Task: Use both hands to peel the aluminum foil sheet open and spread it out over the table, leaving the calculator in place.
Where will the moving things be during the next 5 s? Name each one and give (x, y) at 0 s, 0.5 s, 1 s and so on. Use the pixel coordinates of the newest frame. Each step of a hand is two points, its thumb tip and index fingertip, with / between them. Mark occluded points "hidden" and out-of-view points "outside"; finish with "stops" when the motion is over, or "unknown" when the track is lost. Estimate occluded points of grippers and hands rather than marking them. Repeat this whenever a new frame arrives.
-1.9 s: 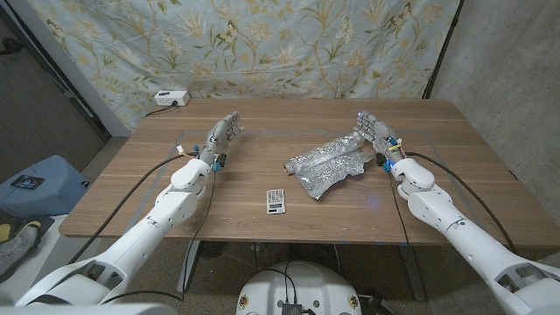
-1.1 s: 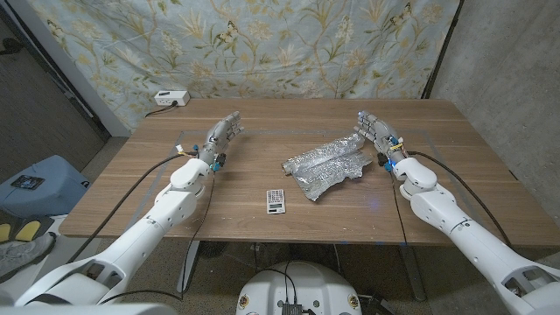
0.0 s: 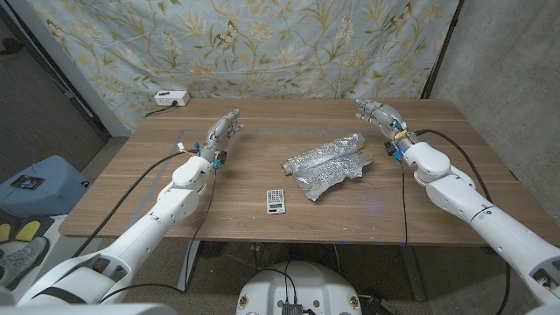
right robot hand: (357, 101)/(357, 102) (349, 101)/(349, 97) (337, 107)/(337, 98) (328, 116)/(327, 101) (323, 126)/(320, 106) (321, 134)/(316, 111) (321, 142)/(315, 117) (323, 147)/(313, 123) (325, 149)/(314, 129) (328, 152)/(316, 135) (330, 154)/(317, 138)

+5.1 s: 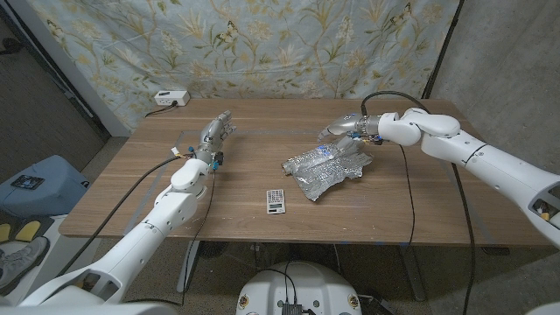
right robot hand: (330, 154)/(318, 138) (330, 156)/(318, 142) (328, 157)/(317, 144) (326, 159)/(315, 145) (324, 160)/(314, 146) (323, 161)/(315, 146) (322, 162)/(314, 147) (320, 163)/(312, 148) stops

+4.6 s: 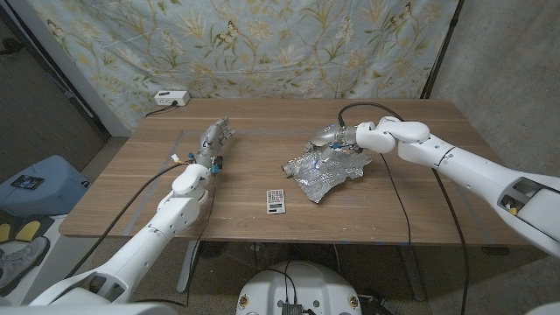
right robot hand: (315, 165)/(305, 151) (318, 164)/(309, 149) (322, 163)/(313, 147) (324, 162)/(316, 145) (324, 162)/(316, 145) (322, 161)/(314, 145) (321, 160)/(314, 144) (324, 160)/(315, 144) (323, 157)/(314, 141) (321, 153)/(314, 138) (320, 150)/(314, 134)

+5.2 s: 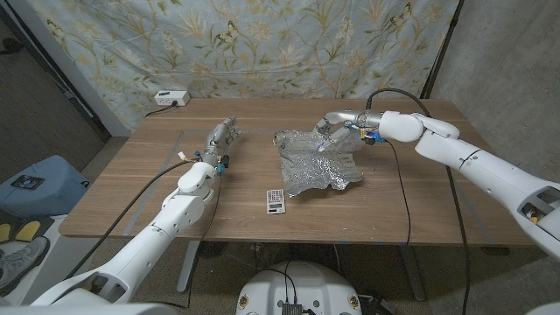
aluminum foil roll with loose sheet: (319, 157) (319, 151) (320, 145) (323, 138) (326, 133) (328, 131) (331, 129) (332, 126) (333, 123) stops
left robot hand: (230, 120)/(235, 117) (232, 119)/(239, 116) (236, 119)/(244, 116) (243, 119)/(251, 117) (247, 119)/(256, 116) (248, 119)/(256, 116) (248, 121)/(256, 118) (252, 122)/(260, 124) (257, 122)/(264, 127) (261, 119)/(268, 127) (265, 114)/(272, 124)
right robot hand: (319, 149)/(314, 133) (319, 144)/(317, 129) (320, 138)/(320, 124) (322, 132)/(324, 119) (325, 127)/(328, 115) (328, 123)/(331, 112) (330, 120)/(334, 110) (332, 116)/(336, 107) (333, 113)/(337, 104) stops

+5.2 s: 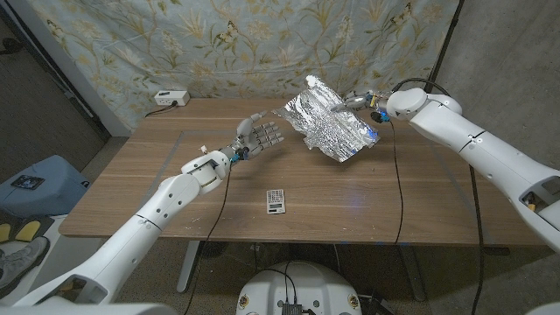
aluminum foil roll with loose sheet: (330, 121) (330, 123) (330, 123) (327, 122) (323, 121) (320, 121) (317, 122) (317, 124) (319, 122) stops
left robot hand: (266, 112)/(274, 123) (273, 110)/(281, 123) (278, 112)/(286, 123) (282, 110)/(290, 123) (288, 109)/(295, 122) (296, 110)/(302, 120) (302, 112)/(306, 120) (300, 116)/(305, 122) (299, 121)/(303, 123) stops
right robot hand: (331, 110)/(335, 101) (331, 113)/(335, 104) (331, 113)/(335, 104) (328, 111)/(333, 103) (325, 109)/(329, 101) (321, 110)/(326, 102) (318, 111)/(323, 103) (318, 112)/(323, 105) (321, 111)/(325, 103) stops

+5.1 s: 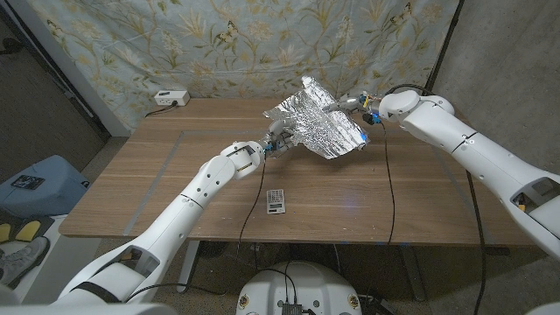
aluminum foil roll with loose sheet: (320, 120) (322, 123) (323, 125) (323, 128) (323, 130) (323, 132) (322, 133) (320, 134) (319, 135) stops
left robot hand: (296, 123)/(299, 122) (294, 123)/(297, 122) (291, 123)/(295, 122) (290, 123)/(293, 122) (288, 123)/(292, 122) (286, 123)/(290, 123) (285, 123)/(289, 124) (283, 124)/(288, 125) (282, 124)/(287, 126) (282, 123)/(287, 127) (290, 124)/(296, 130)
right robot hand: (323, 109)/(327, 101) (325, 112)/(329, 104) (326, 114)/(330, 108) (327, 116)/(331, 111) (328, 118)/(330, 114) (329, 120)/(330, 117) (329, 121)/(330, 119) (328, 121)/(329, 121) (327, 122)/(329, 122) stops

